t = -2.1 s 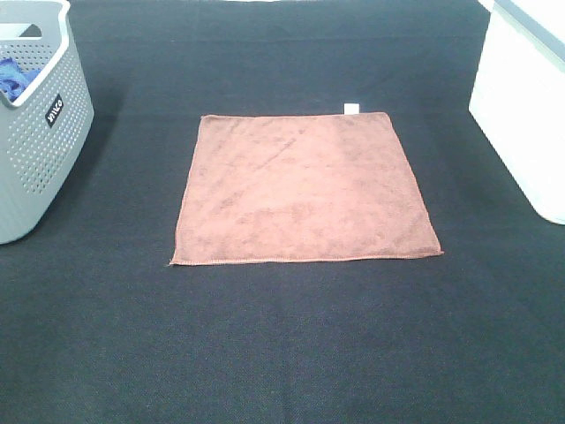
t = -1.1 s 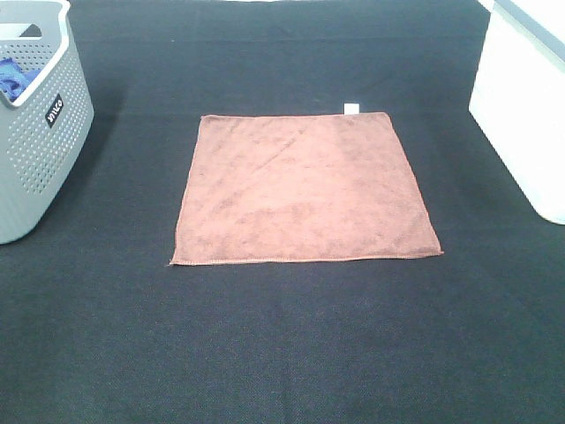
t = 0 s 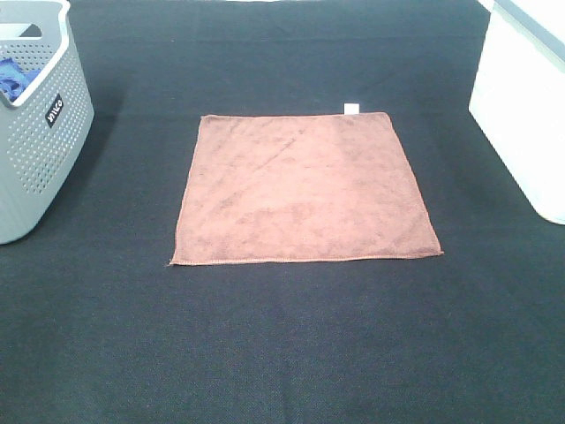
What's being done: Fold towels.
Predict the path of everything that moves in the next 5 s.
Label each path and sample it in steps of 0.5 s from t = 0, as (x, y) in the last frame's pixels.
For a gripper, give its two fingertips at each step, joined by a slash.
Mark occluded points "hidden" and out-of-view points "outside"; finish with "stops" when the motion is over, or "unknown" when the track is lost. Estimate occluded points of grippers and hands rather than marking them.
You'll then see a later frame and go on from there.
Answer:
left gripper: outside outside outside outside outside outside outside (131, 228)/(94, 253) (163, 213)/(126, 239) (213, 221)/(176, 242) (231, 225)/(207, 234)
right gripper: outside outside outside outside outside outside (454, 206)/(526, 234) (423, 197)/(492, 225) (410, 210)/(473, 230) (392, 216)/(450, 230) (380, 226)/(419, 232)

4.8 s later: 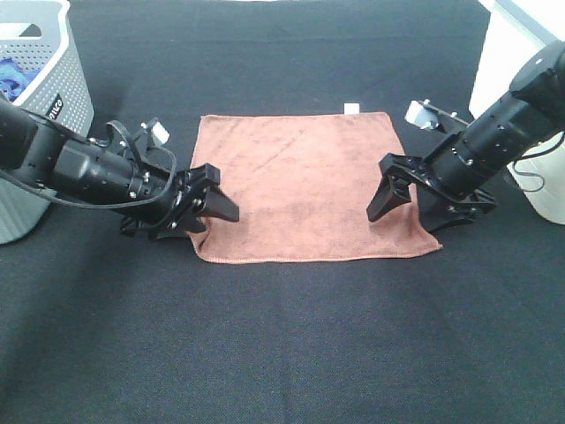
orange towel: (304, 190) (305, 189) (296, 200) (287, 212) (279, 220) (279, 201) (279, 194) (279, 196) (280, 196) (280, 196) (248, 189)
left gripper: (238, 218)/(203, 231) (220, 236)/(213, 239) (195, 244)/(190, 246) (170, 252)/(165, 254) (151, 250)/(146, 253) (172, 190)/(167, 193) (187, 166)/(180, 169) (191, 173)/(182, 176) (191, 182)/(183, 185) (190, 192)/(184, 193) (157, 171)/(152, 174)
right gripper: (370, 220)/(428, 231) (395, 234)/(406, 234) (403, 237)/(410, 237) (409, 239)/(417, 240) (412, 234)/(419, 235) (392, 182)/(399, 182) (376, 158)/(395, 163) (368, 163)/(404, 174) (365, 172)/(409, 184) (362, 181)/(414, 193) (360, 186)/(417, 199)

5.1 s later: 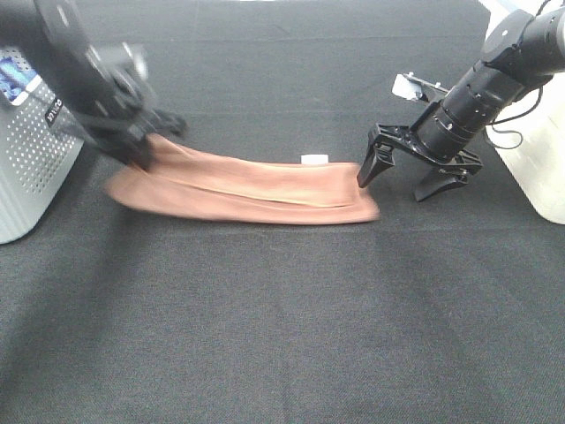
orange towel: (240, 187) (221, 176) (271, 185) (283, 191) (290, 194) stops
left gripper: (149, 165)/(144, 168) (174, 109)/(167, 112) (275, 134)/(269, 137) (315, 128)/(278, 149) (290, 78)/(237, 105) (232, 44)/(182, 70) (228, 48)/(177, 72) (217, 58)/(165, 70) outside outside outside
right gripper: (360, 186)/(417, 200) (360, 187)/(417, 200) (364, 170)/(422, 184) (357, 160)/(415, 178) (316, 149)/(369, 175) (249, 155)/(297, 182) (321, 162)/(368, 185) (353, 152)/(412, 169) (424, 126)/(499, 133) outside outside

